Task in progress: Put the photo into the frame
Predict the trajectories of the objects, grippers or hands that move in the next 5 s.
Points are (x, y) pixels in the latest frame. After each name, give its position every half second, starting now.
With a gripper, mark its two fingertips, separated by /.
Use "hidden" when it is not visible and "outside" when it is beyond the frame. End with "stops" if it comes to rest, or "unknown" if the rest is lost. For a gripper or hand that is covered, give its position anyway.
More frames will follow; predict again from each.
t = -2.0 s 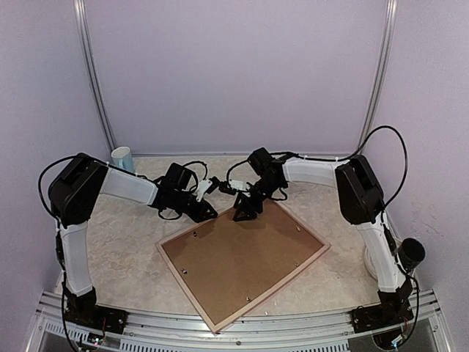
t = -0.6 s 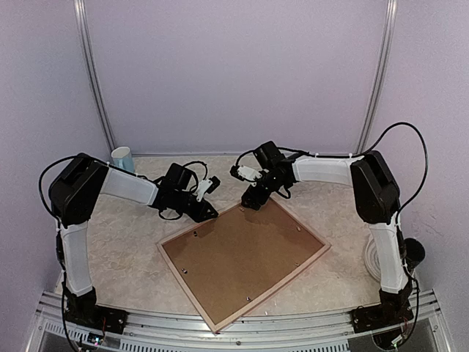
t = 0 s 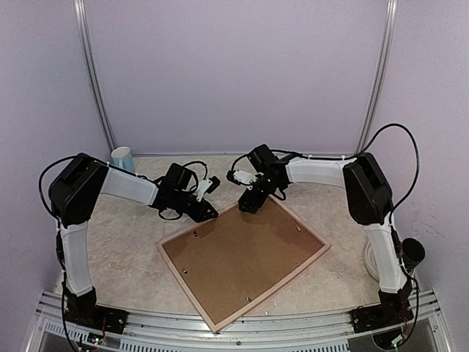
robot's right gripper: (241, 210)/(252, 194) (242, 209)/(252, 194) (243, 205)/(252, 191) (242, 204)/(251, 191) (241, 205)/(248, 191) (240, 205)/(246, 191) (239, 206)/(246, 191) (239, 206)/(245, 190) (239, 206)/(244, 189) (238, 206)/(245, 190) (232, 210)/(240, 195)

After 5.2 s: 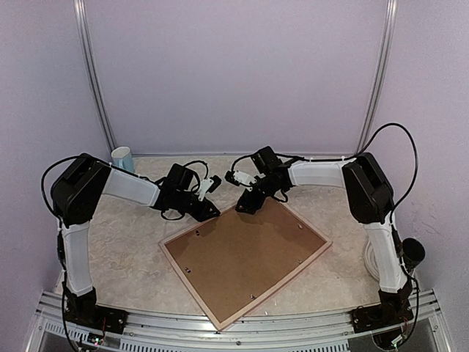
robot's left gripper: (216, 213)/(218, 214) (206, 209)/(214, 214) (193, 186)/(210, 190) (177, 216)/(197, 219) (172, 222)/(193, 225) (175, 229)/(194, 232) (176, 231)/(194, 234) (179, 229)/(196, 232) stops
robot's right gripper: (238, 210)/(246, 196) (258, 197)/(273, 184) (276, 207)/(292, 199) (278, 210)/(293, 204) (279, 210)/(291, 205) stops

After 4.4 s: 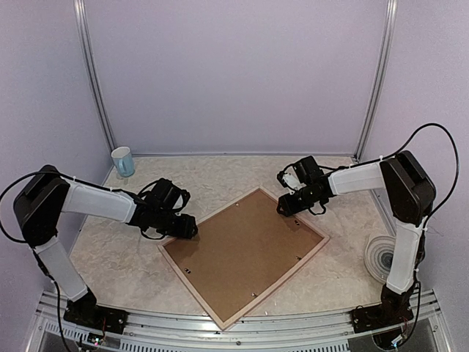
robot's left gripper: (181, 229)/(197, 231) (181, 230)/(195, 233) (182, 230)/(196, 233) (182, 231)/(195, 233) (184, 231)/(193, 232) (184, 230)/(191, 231) (183, 230)/(191, 232) (183, 229)/(191, 231) (171, 221)/(185, 221) (194, 201)/(209, 202) (202, 213)/(215, 216)
robot's right gripper: (278, 211)/(289, 207) (278, 211)/(289, 207) (278, 211)/(289, 207) (278, 211)/(289, 207) (278, 211)/(289, 207) (278, 210)/(289, 206) (278, 210)/(288, 206) (278, 210)/(288, 206) (278, 211)/(290, 207) (287, 217)/(301, 212) (294, 223)/(306, 219)

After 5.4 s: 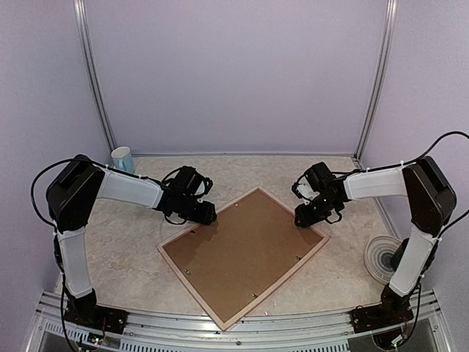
pink picture frame: (243, 246) (242, 245) (240, 242) (235, 233) (235, 226) stops
robot's left gripper: (202, 215)/(215, 218) (203, 215)/(215, 218) (202, 214)/(215, 217) (181, 195)/(200, 196) (158, 226)/(176, 225) (163, 228)/(178, 227) (163, 226)/(175, 225) (166, 225)/(175, 224) (167, 224)/(173, 224) (160, 223)/(172, 222) (182, 211)/(208, 220)
robot's right gripper: (296, 224)/(306, 220) (299, 221)/(304, 219) (298, 219)/(301, 218) (297, 219)/(300, 219) (298, 220)/(301, 220) (298, 220)/(301, 220) (298, 220)/(301, 220) (298, 220)/(301, 220) (298, 220)/(301, 220) (297, 221)/(301, 220) (290, 208)/(307, 206)

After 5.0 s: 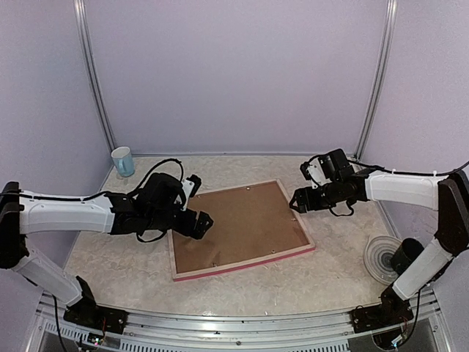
pink picture frame: (234, 224) (234, 224) (234, 224) (234, 224) (233, 223) (231, 220) (230, 216) (229, 213) (228, 212) (226, 209) (225, 205)
robot's left gripper: (186, 212)/(212, 223) (236, 234)/(248, 258) (242, 252)/(248, 269) (248, 262)/(249, 264) (241, 261)/(242, 263) (240, 243)/(241, 246) (239, 234)/(240, 236) (237, 227)/(238, 230) (234, 224)/(235, 227) (208, 144)/(229, 169) (181, 138)/(208, 158)
robot's right gripper: (290, 206)/(308, 203) (295, 200)/(317, 195) (298, 203)/(321, 197) (298, 203)/(320, 196) (297, 201)/(314, 190) (281, 227)/(293, 201) (286, 244)/(290, 207) (286, 237)/(285, 213) (283, 220)/(282, 214) (282, 216)/(281, 209) (282, 214)/(281, 206)

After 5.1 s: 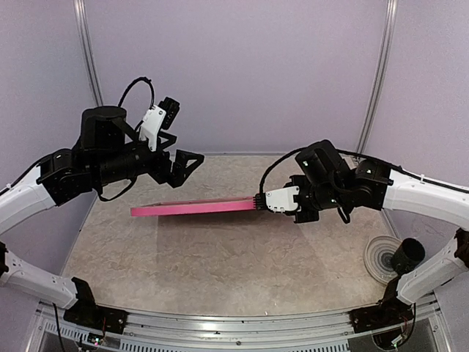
pink picture frame: (224, 204) (242, 181) (259, 157) (274, 150) (287, 168) (299, 181) (305, 187) (305, 186) (303, 187) (294, 193) (288, 201)
robot's left gripper: (176, 140)/(203, 158) (147, 118)/(178, 128) (153, 129)/(184, 139) (160, 142)/(190, 152) (177, 165)/(206, 170) (195, 207)/(220, 198) (215, 225)/(234, 210) (242, 241)/(253, 222) (255, 241)/(262, 221) (255, 234)/(260, 213) (251, 232)/(252, 216)
robot's right gripper: (280, 207)/(280, 199) (278, 175)/(280, 169) (291, 148)/(295, 144) (308, 141)/(312, 141) (319, 168)/(323, 171) (332, 190)/(335, 194) (334, 197)/(336, 202) (330, 199)/(332, 203) (326, 202)/(327, 207) (315, 210)/(316, 215) (309, 228)/(312, 236)

